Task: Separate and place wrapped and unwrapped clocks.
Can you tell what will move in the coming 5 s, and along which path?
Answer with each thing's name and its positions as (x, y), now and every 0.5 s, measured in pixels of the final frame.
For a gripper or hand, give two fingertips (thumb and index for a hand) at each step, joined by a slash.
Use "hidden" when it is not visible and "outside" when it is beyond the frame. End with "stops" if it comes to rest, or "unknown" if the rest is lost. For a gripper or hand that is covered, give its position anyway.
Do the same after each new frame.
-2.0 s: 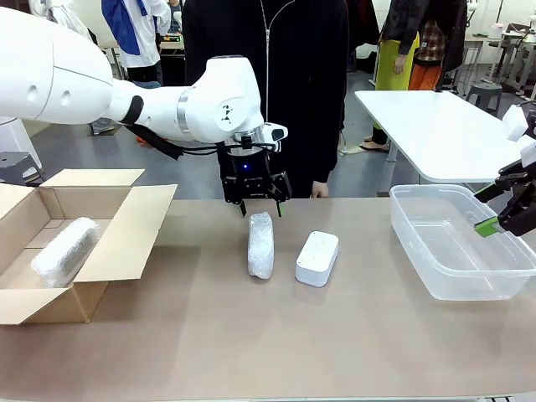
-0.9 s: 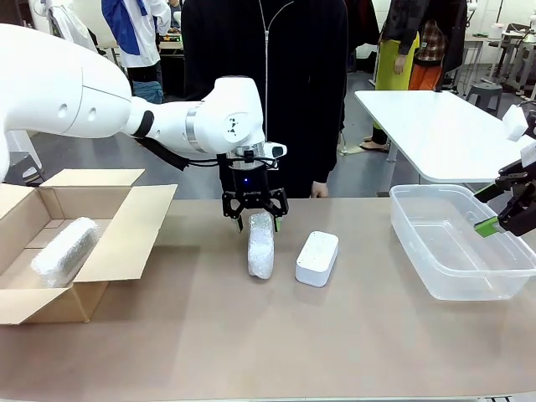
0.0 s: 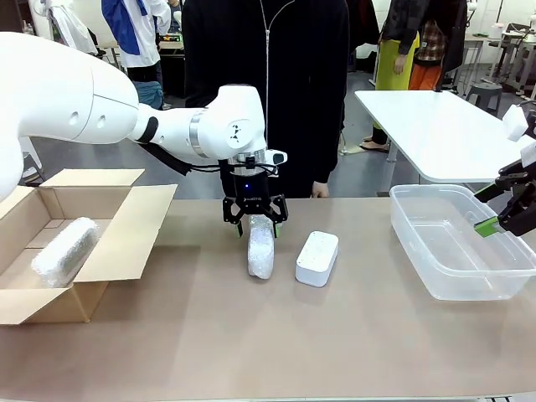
bubble-wrapped clock: (260, 245) (260, 245) (260, 246) (257, 246) (254, 238) (254, 211) (255, 201) stops
hand on the left: outside outside outside outside outside (220, 182)/(214, 184) (221, 199)/(215, 201) stops
robot's left gripper: (275, 235)/(241, 235) (275, 235)/(241, 235) (269, 238)/(247, 238) (262, 239)/(257, 239) (265, 232)/(249, 230) (259, 202)/(256, 202) (266, 192)/(252, 192) (270, 194)/(250, 193) stops

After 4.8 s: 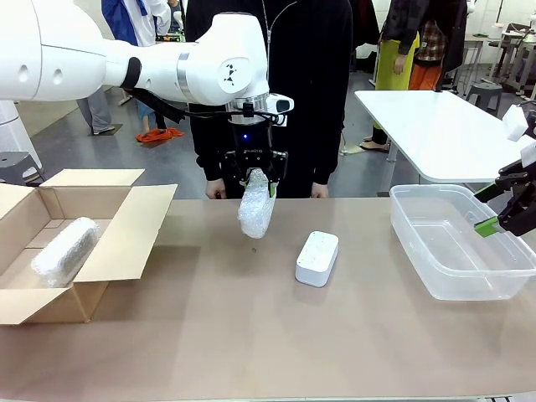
bubble-wrapped clock: (256, 203) (225, 200) (173, 194) (120, 188) (85, 202) (62, 219) (77, 225) (88, 229) (92, 231) stops
robot's left gripper: (270, 194)/(250, 193) (266, 185)/(246, 185) (220, 158)/(198, 159) (142, 172)/(121, 171) (95, 198)/(74, 198) (77, 209)/(58, 211) (92, 216)/(72, 218) (95, 211)/(64, 216) (94, 207)/(62, 211) (95, 196)/(61, 201) (90, 188)/(50, 193)

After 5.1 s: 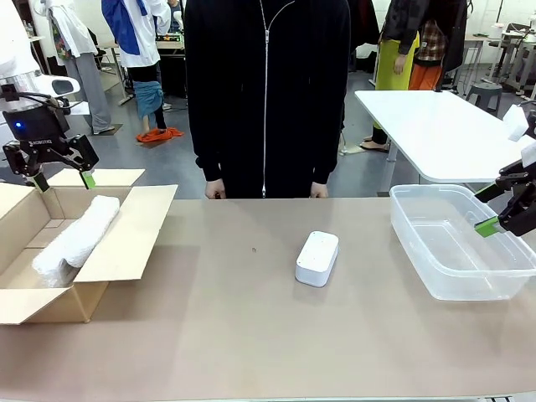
robot's left gripper: (89, 188)/(48, 192) (87, 188)/(45, 191) (88, 188)/(45, 192) (88, 188)/(45, 192) (88, 188)/(45, 192) (84, 185)/(41, 188) (31, 183)/outside (26, 168)/(19, 146) (45, 175)/(52, 153) (36, 175)/(48, 154) (41, 173)/(53, 152)

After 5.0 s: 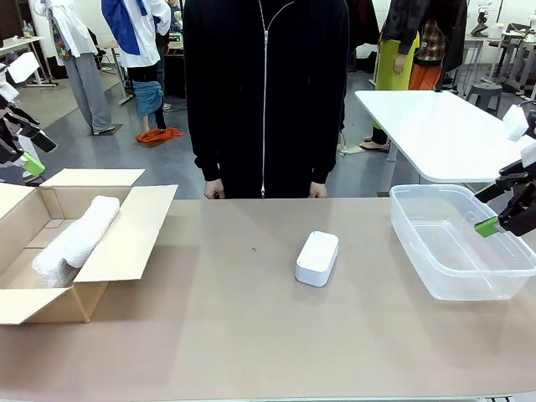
hand on the left: (223, 199)/(217, 202) (229, 195)/(224, 198) (245, 178)/(237, 179) (269, 124)/(262, 126) (292, 158)/(292, 185) (293, 157)/(292, 184) (292, 158)/(288, 185) (294, 160)/(287, 186) stops
hand on the right: (311, 199)/(317, 203) (311, 199)/(317, 203) (310, 199)/(316, 203) (309, 198)/(315, 201) (310, 194)/(315, 195) (313, 189)/(317, 191) (316, 197)/(321, 196) (319, 198)/(324, 202) stops
robot's left gripper: (41, 173)/(53, 152) (46, 160)/(60, 136) stops
robot's right gripper: (481, 200)/(481, 231) (481, 200)/(481, 231) (481, 200)/(481, 231) (481, 200)/(481, 231) (481, 200)/(481, 231) (481, 200)/(481, 231) (475, 198)/(476, 229) (407, 180)/(420, 211) (361, 188)/(375, 214) (330, 197)/(344, 220) (323, 204)/(338, 226)

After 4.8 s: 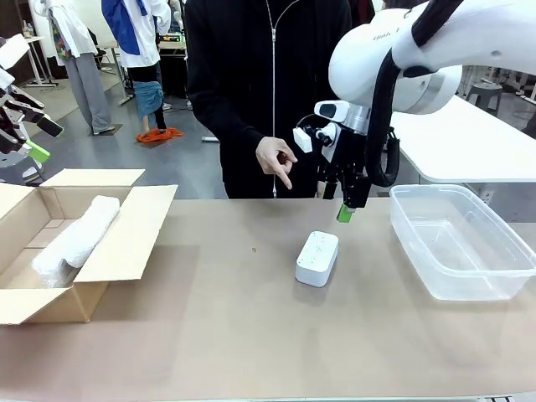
robot's right gripper: (328, 199)/(342, 221) (312, 211)/(328, 234) (308, 222)/(333, 242) (312, 231)/(339, 249) (306, 232)/(333, 251) (305, 229)/(332, 248) (305, 228)/(332, 247) (305, 228)/(332, 247) (300, 229)/(331, 245) (297, 237)/(329, 251) (302, 239)/(334, 253)

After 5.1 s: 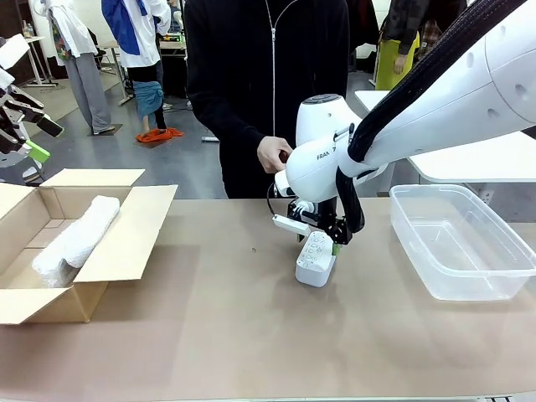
white rectangular clock: (317, 259) (317, 259) (316, 259) (315, 256) (317, 248) (321, 231) (326, 207) (329, 188) (328, 185) stops
hand on the left: (297, 160)/(292, 187) (298, 160)/(294, 186) (298, 160)/(296, 185) (293, 160)/(289, 182) (265, 160)/(259, 168) (231, 188)/(225, 190) (228, 198)/(221, 201) stops
robot's right gripper: (302, 239)/(334, 253) (301, 248)/(334, 261) (302, 255)/(329, 265) (310, 260)/(320, 264) (306, 249)/(331, 261) (317, 232)/(329, 240) (323, 208)/(332, 215) (326, 186)/(335, 196) (319, 181)/(333, 195) stops

